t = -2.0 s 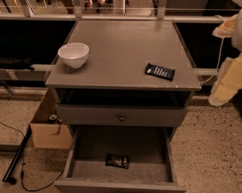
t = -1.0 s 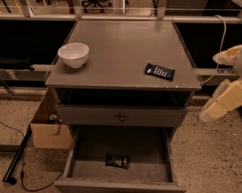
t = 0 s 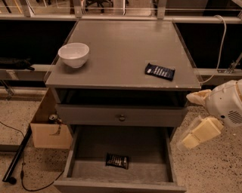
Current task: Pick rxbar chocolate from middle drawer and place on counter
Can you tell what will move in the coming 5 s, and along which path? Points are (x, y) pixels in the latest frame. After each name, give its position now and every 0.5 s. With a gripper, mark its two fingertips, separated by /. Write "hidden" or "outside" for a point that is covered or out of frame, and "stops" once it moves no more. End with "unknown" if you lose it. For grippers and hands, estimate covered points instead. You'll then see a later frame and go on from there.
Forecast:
robot gripper with yellow fingers: (187, 97)/(179, 147) (186, 99)/(177, 149) (183, 106)/(171, 154) (178, 118)/(159, 158) (176, 123)/(154, 160) (176, 126)/(151, 161) (169, 132)/(145, 162) (162, 136)/(139, 163) (157, 142)/(136, 167) (157, 142)/(136, 167) (157, 141)/(134, 166)

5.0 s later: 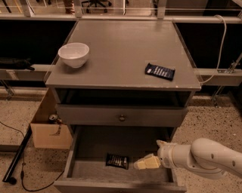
robot gripper with yellow fingers: (157, 141)/(134, 166) (155, 139)/(134, 165) (154, 136)/(134, 164) (152, 134)/(133, 164) (148, 133)/(130, 165) (143, 136)/(126, 169) (136, 139)/(121, 174) (130, 140)/(116, 175) (127, 139)/(113, 173) (124, 138)/(111, 171) (124, 138)/(111, 170)

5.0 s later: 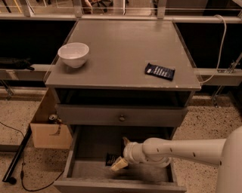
black rxbar chocolate bar: (117, 161) (117, 161) (117, 161) (117, 161) (117, 161) (117, 161) (118, 159) (119, 157) (123, 150) stops
robot gripper with yellow fingers: (124, 138)/(111, 170) (123, 138)/(111, 169) (123, 139)/(111, 170) (122, 144)/(110, 173) (120, 146)/(110, 171) (116, 151)/(111, 164) (116, 152)/(111, 162) (116, 152)/(112, 160) (115, 154)/(114, 157) (116, 151)/(115, 153) (116, 151)/(115, 153)

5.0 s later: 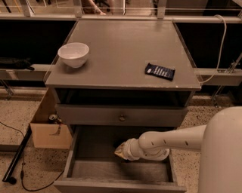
black rxbar chocolate bar: (123, 150) (123, 150) (123, 150) (123, 150) (123, 150) (123, 150) (123, 150) (123, 151) (123, 151) (125, 153) (131, 160)
robot gripper with yellow fingers: (116, 151)/(115, 153) (123, 147)/(119, 156) (132, 136)/(119, 167) (131, 136)/(119, 166) (129, 136)/(116, 165) (126, 140)/(116, 160) (124, 142)/(117, 156) (123, 143)/(117, 155) (123, 144)/(117, 155) (125, 146)/(119, 157) (130, 152)/(126, 164)

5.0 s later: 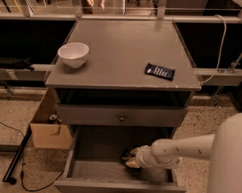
black rxbar chocolate bar: (131, 160) (132, 154) (131, 140) (132, 140) (135, 139) (135, 130) (130, 111) (130, 99) (129, 96) (118, 73) (115, 64)
robot gripper with yellow fingers: (130, 152)/(126, 164) (131, 146)/(126, 159) (129, 132)/(125, 145) (130, 132)/(126, 145) (133, 130)/(129, 144) (133, 121)/(129, 136) (129, 100)/(124, 117) (127, 89)/(123, 107) (125, 86)/(121, 104) (113, 63)/(112, 82) (111, 54)/(110, 72)

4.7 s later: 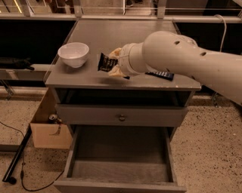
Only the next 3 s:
black rxbar chocolate bar: (114, 66) (116, 64) (118, 61) (121, 59) (122, 58) (122, 59) (122, 63)
robot gripper with yellow fingers: (109, 56)/(109, 74) (111, 53)/(110, 71) (113, 51)/(112, 69) (116, 48)/(115, 67) (118, 48)/(116, 66) (117, 48)/(116, 67) (118, 47)/(116, 68)

